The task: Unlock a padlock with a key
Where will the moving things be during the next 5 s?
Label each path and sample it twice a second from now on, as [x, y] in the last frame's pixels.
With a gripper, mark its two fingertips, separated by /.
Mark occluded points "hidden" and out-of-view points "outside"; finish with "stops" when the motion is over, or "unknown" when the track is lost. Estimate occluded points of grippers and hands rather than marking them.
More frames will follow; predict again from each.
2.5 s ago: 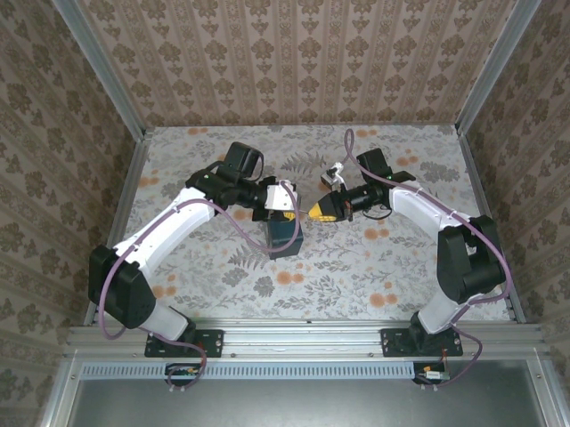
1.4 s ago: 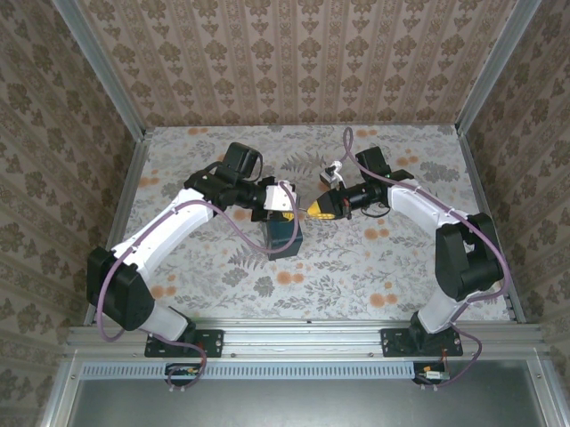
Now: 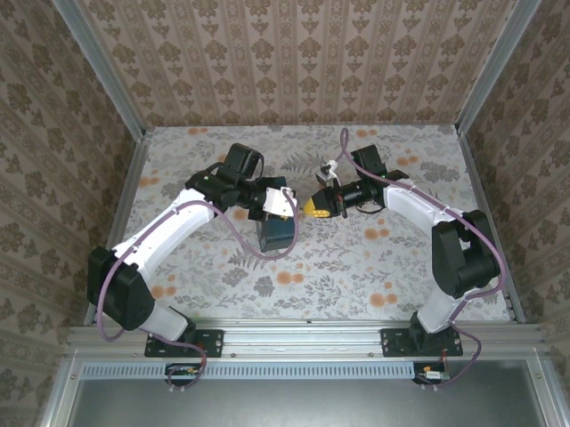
dark blue book-shaped lock box: [276, 215] [274, 214] [275, 214] [276, 213] [279, 216] [283, 219] [286, 224] [288, 229] [288, 231] [286, 232] [279, 233]
small silver key: [300, 209] [299, 209] [299, 208] [298, 208] [302, 210] [306, 212] [312, 213] [319, 215] [336, 201] [355, 186] [365, 185]
robot's left gripper: [292, 202]/[291, 212] [291, 204]/[290, 213] [291, 202]/[289, 211] [292, 199]/[290, 208] [296, 201]/[294, 210] [294, 207]/[292, 216] [304, 218]/[302, 226] [302, 209]/[300, 225] [303, 195]/[306, 215] [331, 238]/[343, 246] [311, 241]/[325, 247]
robot's right gripper: [303, 211]/[303, 211] [303, 213]/[303, 213] [302, 211]/[302, 211] [301, 209]/[301, 209] [306, 211]/[306, 211] [304, 217]/[304, 217] [321, 216]/[321, 216] [327, 217]/[327, 217] [331, 207]/[331, 207] [362, 186]/[362, 186] [369, 186]/[369, 186]

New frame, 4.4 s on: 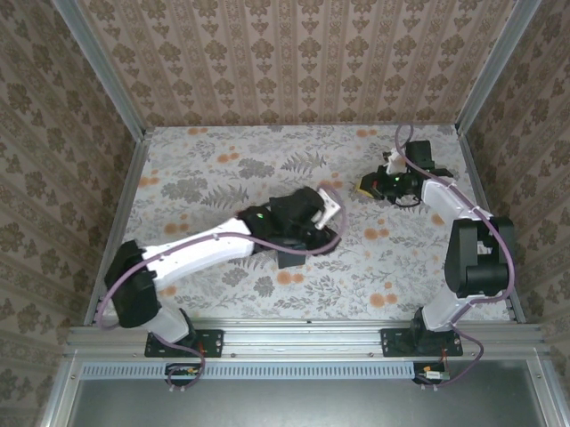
dark blue book-shaped lock box: [287, 232] [282, 232] [264, 235] [262, 231] [262, 231] [262, 231] [265, 230] stops
small silver key: [353, 186] [369, 184] [339, 194] [326, 207] [307, 224] [298, 232] [292, 234] [285, 236] stops
robot's left gripper: [325, 229]/[337, 238] [317, 240]/[330, 245] [274, 241]/[289, 246] [247, 225]/[262, 221] [257, 234]/[272, 228] [258, 230]/[271, 224] [264, 230]/[278, 222] [267, 228]/[275, 224] [269, 227]/[274, 223] [264, 227]/[277, 218] [267, 228]/[282, 221]
robot's right gripper: [357, 187]/[357, 187] [373, 184]/[373, 184] [344, 196]/[344, 196] [330, 208]/[330, 208] [312, 226]/[312, 226] [303, 234]/[303, 234] [299, 235]/[299, 235] [288, 242]/[288, 242] [289, 237]/[289, 237] stops

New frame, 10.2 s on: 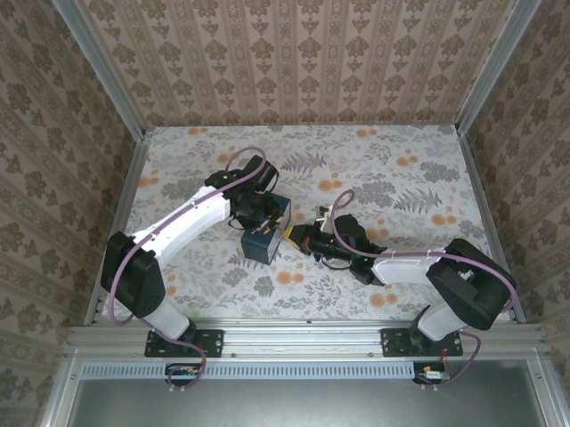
dark blue book-shaped lock box: [266, 229] [266, 229] [266, 229] [265, 228] [264, 227] [264, 226] [264, 225] [261, 223] [256, 222] stops
robot's left gripper: [271, 228]/[278, 221] [272, 228]/[278, 222] [271, 228]/[278, 221] [271, 226]/[277, 221] [268, 226]/[274, 220] [269, 224]/[275, 219] [271, 223]/[276, 218] [266, 228]/[272, 223] [258, 218]/[265, 213] [276, 212]/[282, 208] [275, 210]/[279, 206]
robot's right gripper: [285, 233]/[285, 233] [284, 234]/[284, 234] [282, 233]/[282, 233] [281, 233]/[281, 233] [280, 231]/[280, 231] [282, 228]/[282, 228] [278, 226]/[278, 226] [283, 220]/[283, 220] stops

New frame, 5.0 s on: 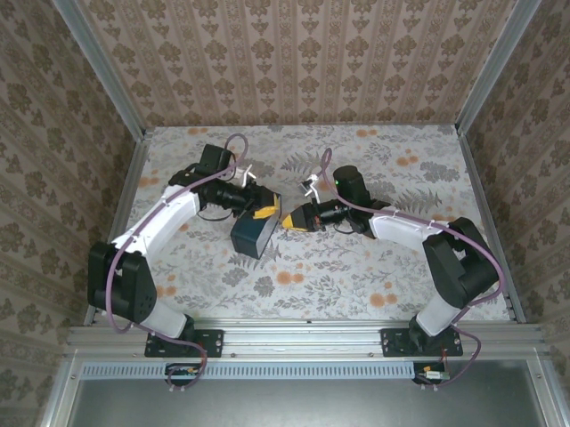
small silver key: [280, 223] [279, 221] [277, 218] [276, 216] [275, 214] [272, 213] [270, 212] [269, 212] [268, 211] stops
robot's left gripper: [275, 210]/[279, 206] [275, 213]/[279, 210] [277, 213]/[277, 213] [277, 213]/[277, 213] [271, 206]/[271, 206] [270, 204]/[270, 204] stops
robot's right gripper: [284, 224]/[284, 224] [282, 220]/[282, 220] [280, 217]/[280, 217] [278, 214]/[280, 216] [277, 210]/[279, 214] [274, 212]/[276, 216] [271, 209]/[272, 213] [277, 214]/[279, 220] [270, 210]/[271, 215] [268, 208]/[269, 213] [270, 205]/[270, 209]

